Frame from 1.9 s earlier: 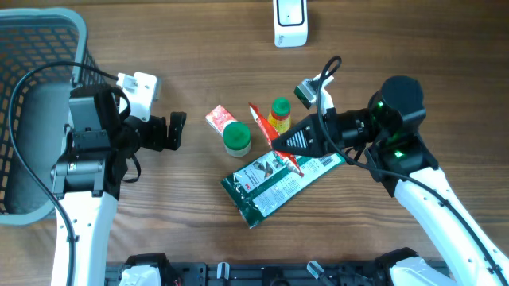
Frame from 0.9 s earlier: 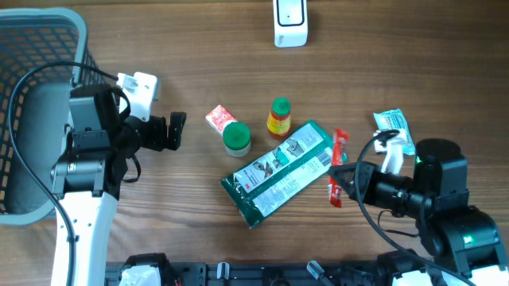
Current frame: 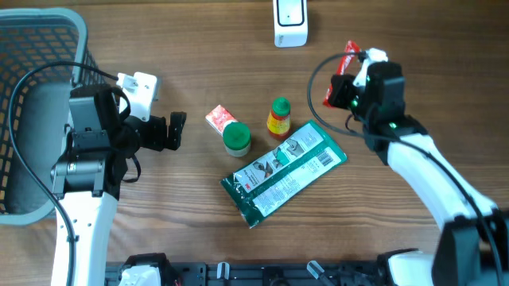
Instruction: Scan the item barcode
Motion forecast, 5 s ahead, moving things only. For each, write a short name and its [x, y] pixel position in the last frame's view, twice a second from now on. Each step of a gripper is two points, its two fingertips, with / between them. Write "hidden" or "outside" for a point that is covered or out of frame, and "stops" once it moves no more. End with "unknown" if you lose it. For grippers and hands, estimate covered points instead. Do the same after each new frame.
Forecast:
red sachet: [340, 73] [324, 13] hidden hidden hidden [480, 70] [504, 127] [503, 132] stops
robot's right gripper: [334, 75]/[334, 75] [318, 12]/[319, 12] outside outside [353, 10]/[354, 10] [502, 62]/[503, 63] outside [498, 114]/outside [468, 66]/[499, 95] [397, 66]/[438, 83] [361, 90]/[405, 95]

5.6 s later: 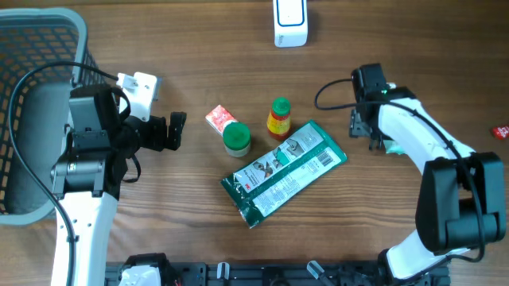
small light teal packet: [394, 132] [394, 132] [396, 132] [384, 132] [334, 123] [321, 111] [321, 113] [324, 124] [327, 132] [332, 111] [328, 76]
large green and white pouch: [284, 173] [284, 173] [284, 173] [284, 173] [280, 176] [272, 180] stops
robot's right gripper: [366, 129]/[395, 130] [378, 125]/[403, 123] [383, 139]/[398, 138] [387, 137]/[388, 137] [321, 132]/[322, 132] [324, 112]/[324, 112] [325, 115]/[325, 116] [331, 126]/[330, 126] [332, 140]/[332, 141] [334, 116]/[334, 116] [325, 83]/[326, 83]

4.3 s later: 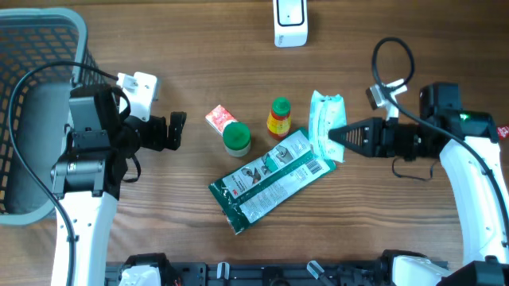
small light teal packet: [327, 127] [339, 86] [311, 60] [297, 16] [302, 9] hidden [320, 16] [465, 41] [493, 100] [499, 101] [501, 102]
robot's right gripper: [331, 132]/[331, 132] [339, 92]/[340, 92] [310, 66]/[312, 65] [295, 13]/[297, 13] [289, 5]/[290, 5] [291, 6]/[292, 6] [332, 14]/[333, 14] [471, 42]/[473, 42] [494, 91]/[497, 93] [504, 73]/outside [494, 45]/outside

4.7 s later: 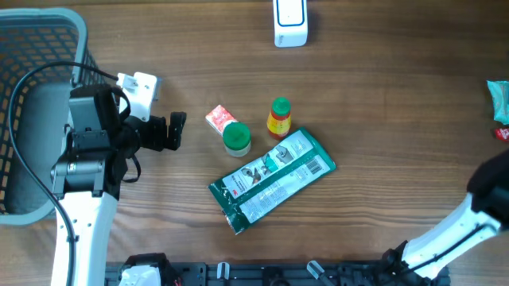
robot's right gripper: outside [445, 53]/[463, 95] [333, 56]/[357, 94] [269, 79]/[306, 104] [273, 95]/[298, 111] [273, 100]/[298, 115] [273, 101]/[299, 116] [265, 104]/[294, 120] [272, 112]/[288, 120] [275, 115]/[291, 114] [280, 120]/[306, 97]

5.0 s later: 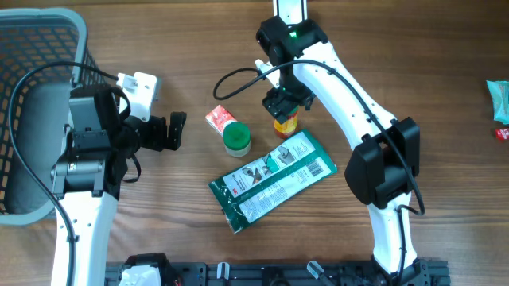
robot's right gripper: [280, 120]/[306, 97] [268, 93]/[308, 81] [277, 85]/[304, 118] [273, 101]/[291, 126] [279, 107]/[291, 118] [277, 111]/[294, 113] [268, 116]/[302, 101] [279, 60]/[320, 80] [334, 55]/[359, 92] [303, 84]/[320, 118] [288, 96]/[304, 128]

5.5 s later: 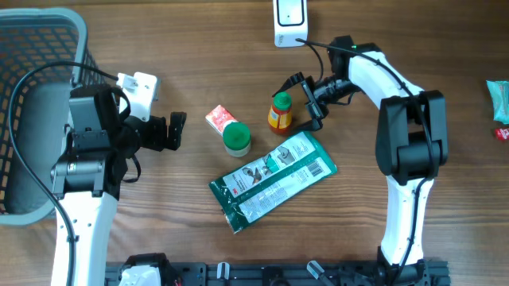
red sauce bottle with yellow label and green cap: [280, 113] [280, 113] [280, 116] [283, 122] [297, 121] [300, 117] [293, 117] [289, 115] [288, 113] [300, 126] [337, 141]
robot's right gripper: [273, 98]/[290, 130] [265, 106]/[283, 133] [264, 114]/[279, 136] [265, 117]/[277, 135] [287, 114]/[301, 131] [284, 112]/[299, 132] [265, 110]/[270, 130] [265, 103]/[270, 128] [266, 98]/[270, 120] [282, 109]/[293, 126] [340, 125]/[354, 145]

